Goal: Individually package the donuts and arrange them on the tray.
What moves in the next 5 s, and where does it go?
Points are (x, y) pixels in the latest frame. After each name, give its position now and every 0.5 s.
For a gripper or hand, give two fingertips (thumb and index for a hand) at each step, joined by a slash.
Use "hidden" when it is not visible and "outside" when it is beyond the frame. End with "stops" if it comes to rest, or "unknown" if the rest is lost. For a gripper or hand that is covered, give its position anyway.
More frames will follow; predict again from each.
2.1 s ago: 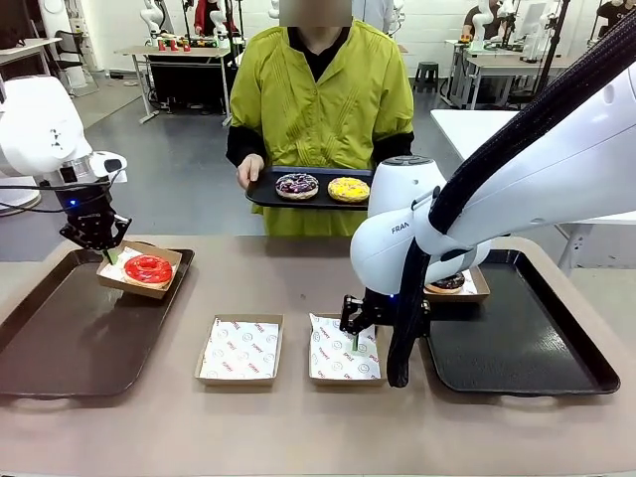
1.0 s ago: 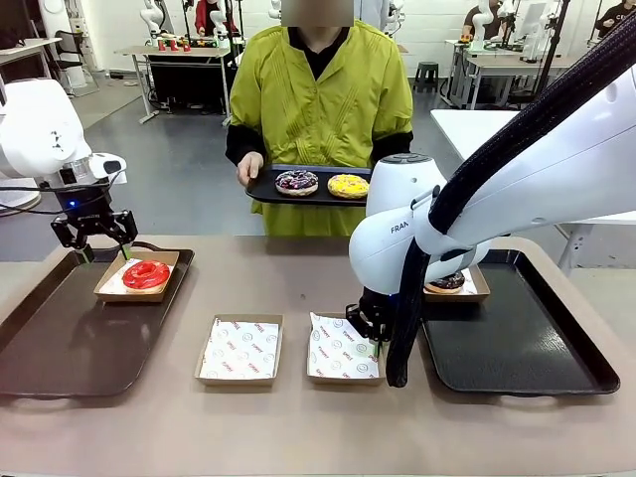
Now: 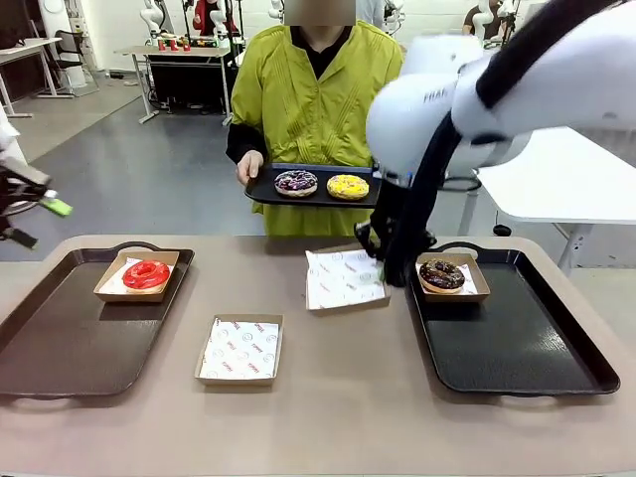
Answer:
paper-lined cardboard box: (347, 279) (338, 251) (336, 230) (336, 230) (335, 230) (336, 230) (340, 228) (343, 227) (385, 232) (473, 254) (500, 284)
yellow sprinkled donut: (348, 187) (346, 187) (343, 188) (336, 193) (329, 198) (325, 204) (332, 212) (338, 220) (380, 232) (464, 255) (490, 286)
dark donut with white drizzle: (295, 184) (295, 184) (292, 186) (291, 189) (291, 191) (289, 194) (284, 193) (279, 192) (275, 192) (274, 191) (281, 186)
small black tray: (321, 186) (320, 186) (318, 187) (317, 189) (317, 192) (315, 194) (310, 193) (304, 193) (300, 193) (299, 192) (306, 187)
hand on the left: (251, 176)/(246, 185) (248, 162)/(238, 181) (341, 166)/(333, 180) (339, 173)/(330, 186) (337, 179)/(328, 192) (328, 185)/(319, 196) (291, 185)/(283, 195) (254, 186)/(247, 194) (230, 186)/(224, 193) (228, 185)/(222, 192) (235, 181)/(230, 189)
robot's left gripper: (67, 217)/(38, 247) outside outside outside outside outside outside outside (4, 219)/outside (78, 221)/(33, 248) (145, 267)/(92, 274)
robot's right gripper: (384, 279)/(383, 279) (373, 247)/(373, 247) (369, 228)/(368, 228) (368, 228)/(367, 228) (367, 228)/(367, 227) (368, 228)/(367, 227) (368, 228)/(367, 227) (368, 228)/(367, 227) (412, 215)/(411, 215) (508, 254)/(508, 254) (534, 289)/(533, 289)

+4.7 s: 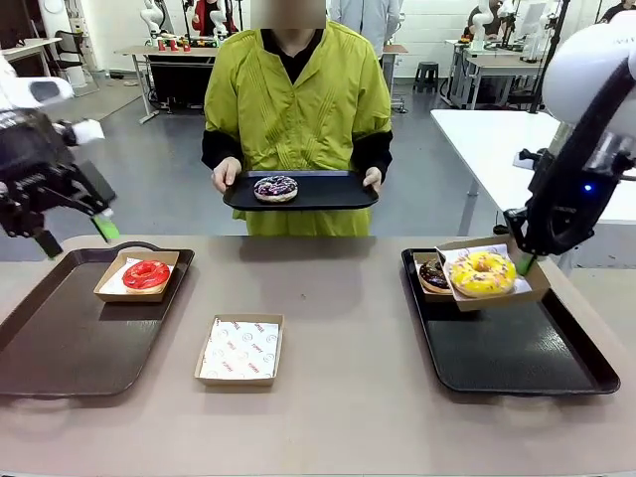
paper-lined cardboard box: (492, 273) (505, 291) (505, 291) (505, 295) (505, 299) (506, 309) (509, 327) (508, 334) (511, 338) stops
yellow sprinkled donut: (483, 274) (494, 294) (494, 294) (494, 299) (495, 303) (497, 313) (500, 329) (500, 337) stops
dark donut with white drizzle: (275, 189) (284, 184) (290, 183) (292, 184) stops
small black tray: (300, 190) (310, 186) (316, 185) (318, 186) stops
hand on the left: (229, 184)/(223, 192) (240, 179)/(235, 187) (245, 177)/(240, 185) stops
hand on the right: (365, 184)/(377, 192) (375, 181)/(386, 189) (381, 180)/(392, 188) (381, 181)/(393, 190) (381, 183)/(394, 192) stops
robot's left gripper: (108, 239)/(58, 256) (165, 278)/(113, 282) (214, 297)/(165, 299) (225, 311)/(176, 312) (224, 310)/(175, 311) (224, 321)/(173, 322) (230, 334)/(180, 336) (229, 343)/(195, 344) (230, 344)/(203, 345) (217, 342)/(214, 342) (215, 338)/(214, 338)
robot's right gripper: (523, 271)/(522, 271) (537, 295)/(536, 294) (536, 295)/(535, 295) (536, 295)/(535, 295) (535, 297)/(534, 296) (542, 310)/(541, 310) (540, 327)/(539, 327) (558, 336)/(523, 330) (566, 332)/(519, 323) (569, 331)/(518, 321) (572, 321)/(520, 308)

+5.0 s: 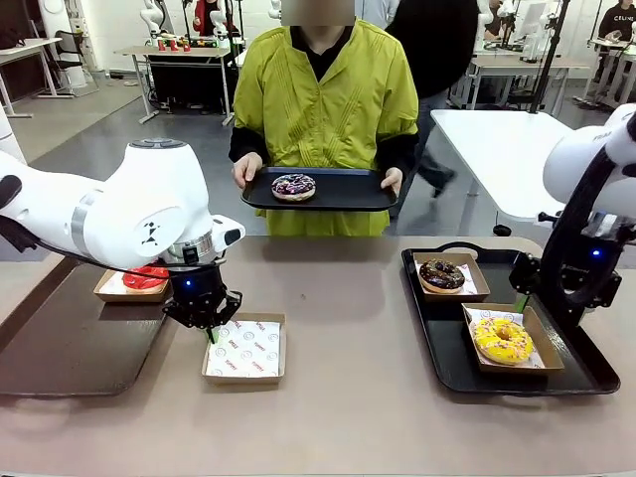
paper-lined cardboard box: (245, 349) (244, 286) (261, 230) (261, 228) (262, 228) (262, 229) (262, 230) (262, 232) (262, 232) (245, 227) (176, 254)
dark donut with white drizzle: (294, 187) (294, 186) (294, 186) (294, 185) (295, 186) (287, 201) (278, 216) (269, 232) (269, 232) (253, 226) (185, 254)
small black tray: (320, 189) (320, 188) (320, 188) (319, 188) (319, 189) (317, 190) (315, 191) (313, 193) (303, 196) (296, 196) (318, 189)
hand on the left: (248, 180)/(243, 187) (248, 178)/(243, 186) (250, 173)/(243, 183) (308, 156)/(297, 171) (313, 184)/(301, 195) (307, 185)/(296, 196) (301, 186)/(291, 198) (295, 188)/(286, 200) (240, 180)/(232, 191) (221, 181)/(217, 191) (248, 181)/(244, 190)
hand on the right: (382, 186)/(396, 195) (384, 185)/(396, 193) (384, 186)/(396, 193) (384, 185)/(396, 192) (384, 186)/(395, 193) (381, 187)/(392, 194) (379, 188)/(390, 195) (377, 189)/(388, 197) (367, 193)/(379, 201) (359, 194)/(372, 201) (377, 183)/(382, 187)
robot's left gripper: (215, 338)/(214, 338) (211, 272)/(211, 272) (226, 220)/(225, 220) (229, 216)/(228, 216) (230, 215)/(229, 215) (230, 215)/(229, 215) (230, 215)/(229, 215) (230, 215)/(229, 215) (230, 215)/(229, 215) (214, 210)/(213, 210) (105, 226)/(105, 226)
robot's right gripper: (572, 321)/(520, 308) (627, 286)/(597, 250) outside outside stops

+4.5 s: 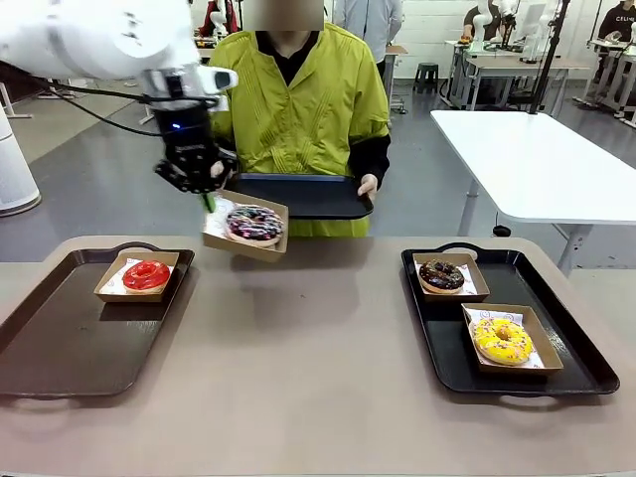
paper-lined cardboard box: (245, 227) (176, 254) (106, 281) (49, 302) (49, 305) (56, 318) (66, 329) (72, 333) stops
dark donut with white drizzle: (253, 226) (185, 254) (117, 282) (62, 304) (61, 307) (68, 320) (76, 330) (82, 333) stops
small black tray: (296, 196) (318, 189) (341, 182) (368, 173) (408, 154) (445, 148) (479, 154) (511, 164) (533, 171) (539, 175) (544, 180)
hand on the left: (221, 181)/(217, 191) (248, 181)/(244, 190) (275, 180)/(272, 190) (309, 176)/(308, 186) (374, 158)/(377, 169) (435, 155)/(444, 166) (482, 164)/(490, 174) (520, 177)/(525, 185) (545, 186)/(550, 193) (552, 190)/(559, 200) (558, 194)/(569, 206)
hand on the right: (359, 194)/(372, 201) (377, 183)/(382, 187) (395, 172)/(392, 173) (414, 159)/(405, 157) (431, 138)/(419, 139) (444, 129)/(432, 132) (464, 133)/(453, 137) (486, 140)/(477, 145) (503, 145)/(495, 152) (509, 149)/(502, 155) (516, 152)/(509, 159)
robot's left gripper: (214, 210)/(213, 210) (105, 226)/(105, 226) (24, 278)/(23, 278) (9, 287)/(9, 287) (7, 287)/(6, 287) (18, 302)/(17, 302) (42, 316)/(41, 316) (68, 309)/(28, 310) (68, 303)/(30, 304) (60, 274)/(28, 283) outside

